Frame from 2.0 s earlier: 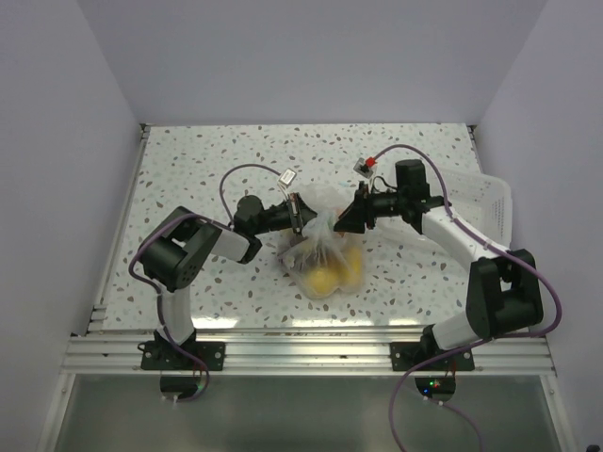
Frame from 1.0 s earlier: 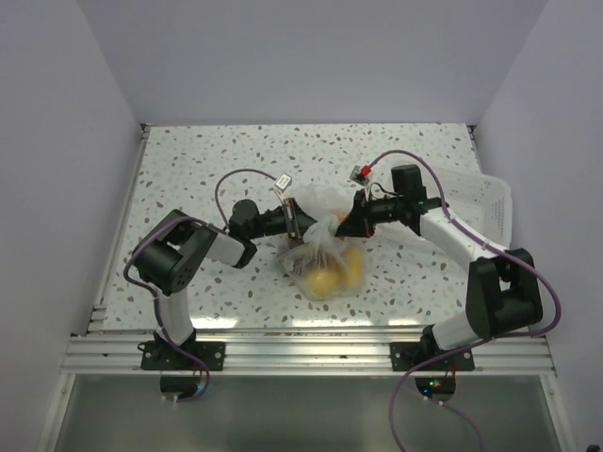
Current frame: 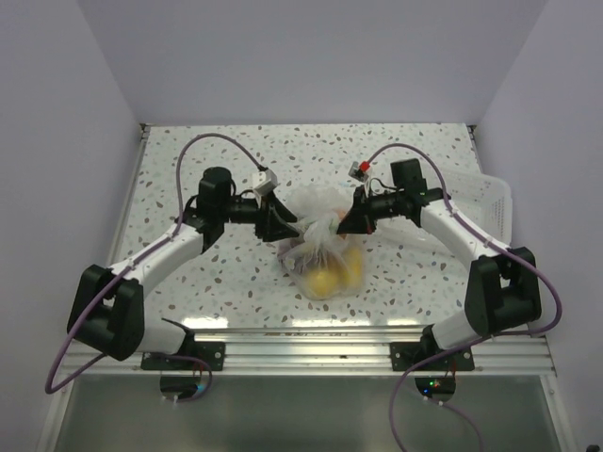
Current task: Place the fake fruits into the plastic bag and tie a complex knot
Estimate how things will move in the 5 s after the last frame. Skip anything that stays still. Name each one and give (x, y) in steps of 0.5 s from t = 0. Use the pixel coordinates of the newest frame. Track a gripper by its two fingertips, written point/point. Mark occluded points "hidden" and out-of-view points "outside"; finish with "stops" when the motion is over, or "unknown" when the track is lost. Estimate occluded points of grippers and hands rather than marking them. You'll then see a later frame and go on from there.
robot's left gripper: (297, 219)/(299, 233) (306, 225)/(307, 243) (309, 229)/(309, 229) (297, 224)/(297, 224) (275, 221)/(275, 221) (281, 223)/(281, 223) (289, 223)/(289, 223) (291, 224)/(291, 224) (295, 225)/(295, 225) (294, 223)/(294, 223) (281, 221)/(281, 221)
robot's right gripper: (336, 230)/(336, 230) (336, 229)/(336, 229) (337, 230)/(337, 230) (341, 230)/(341, 230) (359, 227)/(359, 227) (331, 228)/(333, 221) (322, 228)/(325, 220) (326, 233)/(327, 229) (332, 225)/(332, 225) (338, 223)/(338, 222) (348, 217)/(350, 211)

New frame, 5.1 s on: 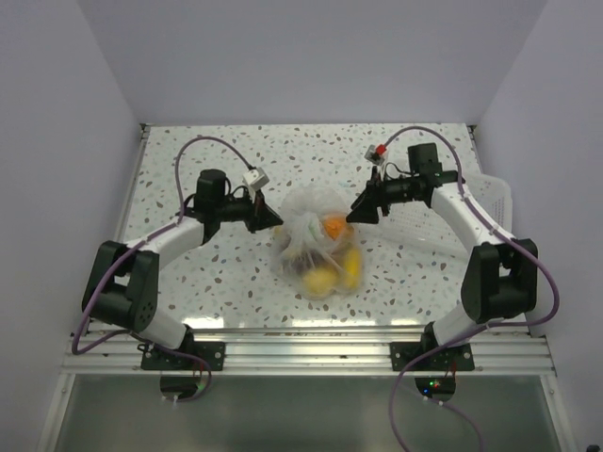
clear plastic bag of fake fruits: (318, 243) (319, 239) (321, 240) (319, 241) (319, 236) (318, 222) (316, 221) (318, 222) (317, 222) (317, 217) (317, 214)
robot's left gripper: (283, 220)/(283, 220) (281, 161)/(281, 161) (286, 167)/(286, 167) (282, 170)/(282, 170) (259, 162)/(259, 162) (268, 164)/(268, 164) (261, 164)/(261, 164) (263, 237)/(263, 237) (253, 268)/(253, 268) (281, 229)/(281, 229) (307, 193)/(307, 193)
robot's right gripper: (346, 219)/(351, 208) (332, 189)/(341, 171) (333, 197)/(348, 182) (328, 222)/(346, 229) (328, 200)/(328, 200) (338, 161)/(338, 161) (346, 166)/(346, 166) (353, 180)/(353, 180) (351, 177)/(351, 177) (331, 165)/(331, 165) (313, 165)/(313, 165)

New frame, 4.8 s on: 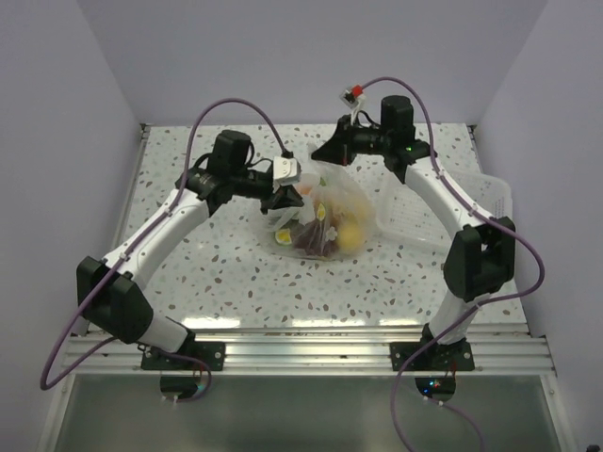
robot's left gripper: (304, 202)/(304, 202) (304, 181)/(304, 181) (303, 181)/(303, 181) (305, 181)/(305, 181) (315, 174)/(315, 174) (320, 168)/(320, 168) (326, 171)/(326, 171) (299, 154)/(303, 164) (277, 160)/(284, 169) (288, 162)/(288, 162) (290, 182)/(290, 182)
robot's right gripper: (313, 156)/(313, 155) (312, 180)/(314, 173) (326, 191)/(331, 178) (337, 206)/(349, 189) (326, 187)/(328, 183) (321, 204)/(324, 184) (314, 200)/(315, 188) (313, 193)/(313, 193) (314, 195)/(314, 195) (314, 195)/(314, 195) (314, 185)/(314, 185)

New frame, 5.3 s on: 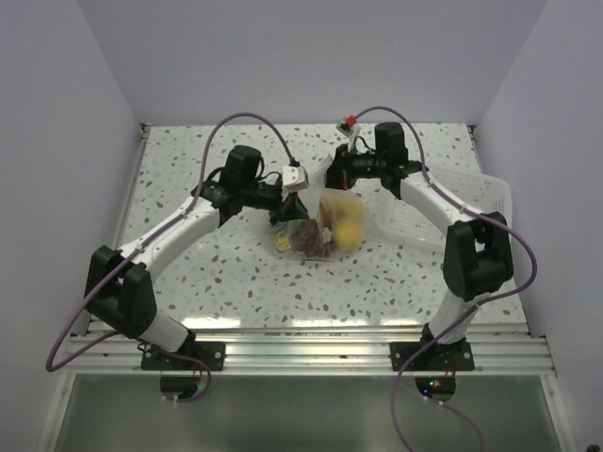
clear plastic bag of fake fruits: (315, 215) (316, 215) (316, 215) (316, 212) (316, 212) (317, 216) (314, 222) (314, 226) stops
robot's left gripper: (310, 215)/(310, 215) (313, 208)/(313, 208) (300, 196)/(300, 196) (306, 208)/(306, 208) (306, 213)/(306, 213) (316, 200)/(316, 200) (317, 194)/(317, 194) (313, 215)/(313, 215) (321, 206)/(321, 206) (327, 213)/(327, 213) (334, 213)/(334, 213)
robot's right gripper: (315, 183)/(315, 183) (315, 184)/(315, 184) (322, 194)/(329, 189) (341, 173)/(345, 169) (325, 173)/(330, 169) (318, 202)/(320, 201) (315, 218)/(317, 215) (327, 206)/(328, 203) (319, 220)/(323, 211) (316, 217)/(318, 209) (312, 221)/(313, 212)

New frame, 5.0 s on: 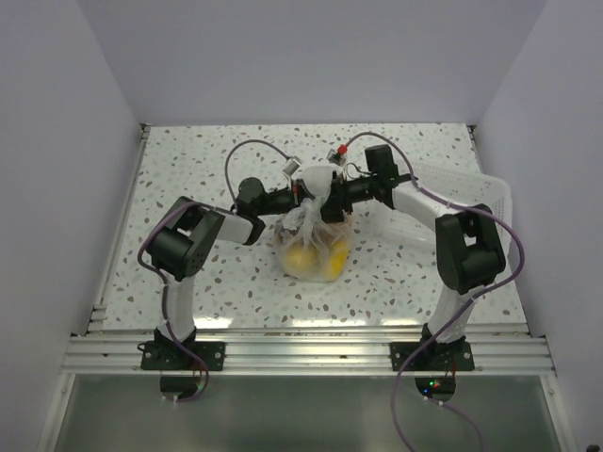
robot's right gripper: (312, 222)/(313, 212) (349, 202)/(350, 189) (338, 199)/(340, 197) (334, 205)/(338, 199) (325, 225)/(328, 215) (312, 221)/(315, 210) (335, 202)/(338, 188) (346, 215)/(348, 208) (336, 212)/(337, 210) (337, 215)/(338, 211) (348, 209)/(349, 207)

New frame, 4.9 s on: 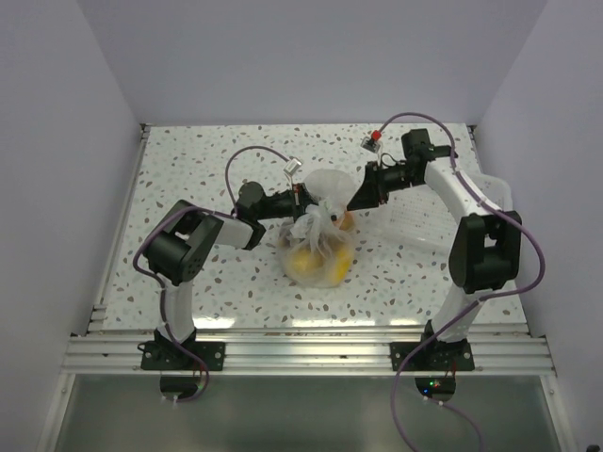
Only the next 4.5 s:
clear plastic bag of fake fruits: (319, 231) (319, 231) (319, 231) (322, 232) (324, 233) (325, 233) (325, 233) (324, 233) (313, 225) (305, 221)
robot's left gripper: (337, 217)/(337, 217) (337, 217)/(337, 217) (338, 218)/(338, 218) (339, 219)/(339, 219) (289, 191)/(294, 204) (288, 222)/(295, 243) (304, 223)/(317, 243) (294, 211)/(294, 211) (262, 199)/(262, 199) (244, 204)/(245, 204)
robot's right gripper: (347, 208)/(348, 206) (344, 217)/(345, 215) (336, 214)/(338, 211) (338, 214)/(338, 214) (341, 212)/(341, 212) (343, 210)/(343, 209) (344, 210)/(344, 210) (349, 207)/(349, 207) (358, 195)/(358, 195) (365, 198)/(365, 198)

